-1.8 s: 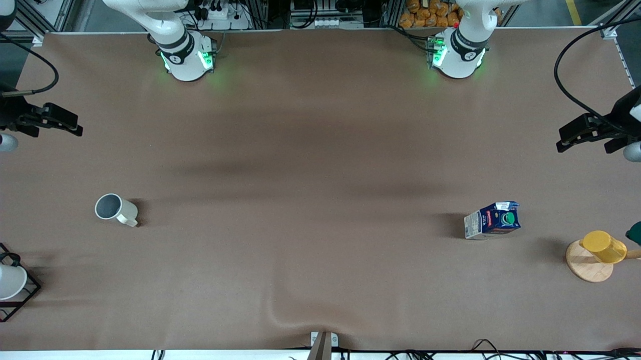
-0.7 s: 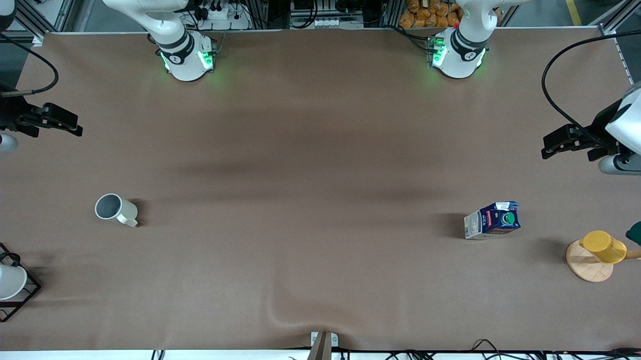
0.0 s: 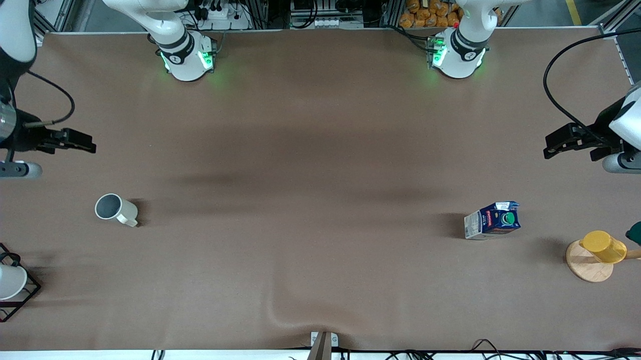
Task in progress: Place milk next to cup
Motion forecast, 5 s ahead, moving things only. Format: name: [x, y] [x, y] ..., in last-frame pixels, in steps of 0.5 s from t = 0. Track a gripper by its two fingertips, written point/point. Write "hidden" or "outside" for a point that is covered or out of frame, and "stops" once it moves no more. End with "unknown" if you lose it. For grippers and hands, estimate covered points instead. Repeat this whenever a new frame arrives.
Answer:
grey mug: [115, 209] [115, 209] [115, 209] [115, 209] [115, 209] [116, 211] [127, 215] [169, 221] [244, 210] [287, 203] [304, 198]
blue and white milk carton: [492, 220] [492, 220] [492, 220] [492, 220] [492, 220] [492, 220] [492, 220] [492, 220] [495, 220] [505, 225] [499, 218]
robot's left gripper: [546, 156]/[589, 157] [539, 176]/[581, 177] [536, 181]/[576, 183] [521, 205]/[557, 206] [504, 219]/[537, 218] [496, 219]/[528, 218] [493, 217]/[525, 216] [491, 216]/[520, 215] [495, 217]/[510, 217] [507, 219]/[523, 219] [502, 210]/[518, 209]
robot's right gripper: [55, 149]/[93, 148] [73, 184]/[107, 179] [60, 213]/[89, 203] [73, 221]/[98, 206] [93, 217]/[114, 202] [103, 213]/[106, 210] [103, 224]/[104, 223] [160, 232]/[161, 231] [231, 220]/[232, 219] [274, 213]/[275, 212] [290, 204]/[294, 201]

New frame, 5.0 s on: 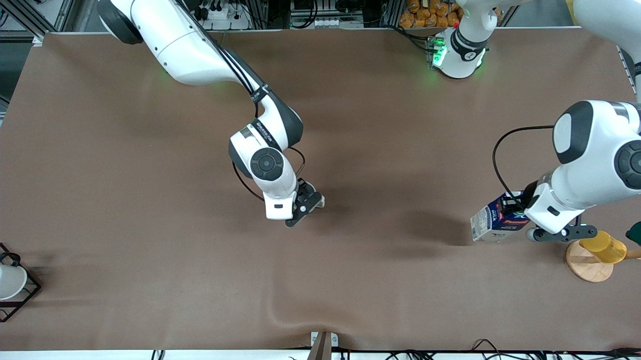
blue and white milk carton: [500, 218] [489, 212] [477, 200] [437, 184] [390, 170] [345, 158] [329, 158] [321, 162] [314, 165] [308, 165] [305, 163]
robot's left gripper: [502, 210]/[518, 209] [493, 204]/[509, 203] [484, 194]/[501, 192] [440, 174]/[457, 172] [384, 149]/[401, 148] [338, 139]/[353, 140] [313, 146]/[328, 147] [305, 148]/[319, 148] [304, 150]/[319, 149] [299, 150]/[314, 150] [294, 150]/[317, 149]
robot's right gripper: [290, 204]/[294, 201] [279, 216]/[298, 199] [232, 220]/[262, 202] [144, 211]/[180, 202] [71, 173]/[112, 170] [45, 129]/[87, 130] [40, 124]/[80, 129] [37, 126]/[77, 129] stops

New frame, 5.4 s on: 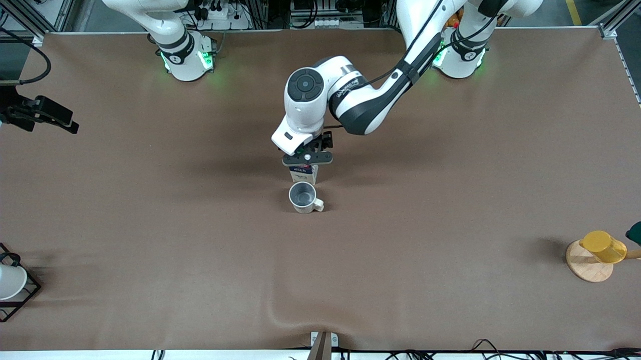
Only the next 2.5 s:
robot's left gripper: [290, 151]/[319, 149] [291, 145]/[322, 141] [355, 148]/[391, 140] [448, 149]/[487, 140] [486, 145]/[529, 143] [522, 141]/[565, 145]
robot's right gripper: [35, 127]/[75, 129] [32, 127]/[73, 129] [20, 126]/[63, 128] stops

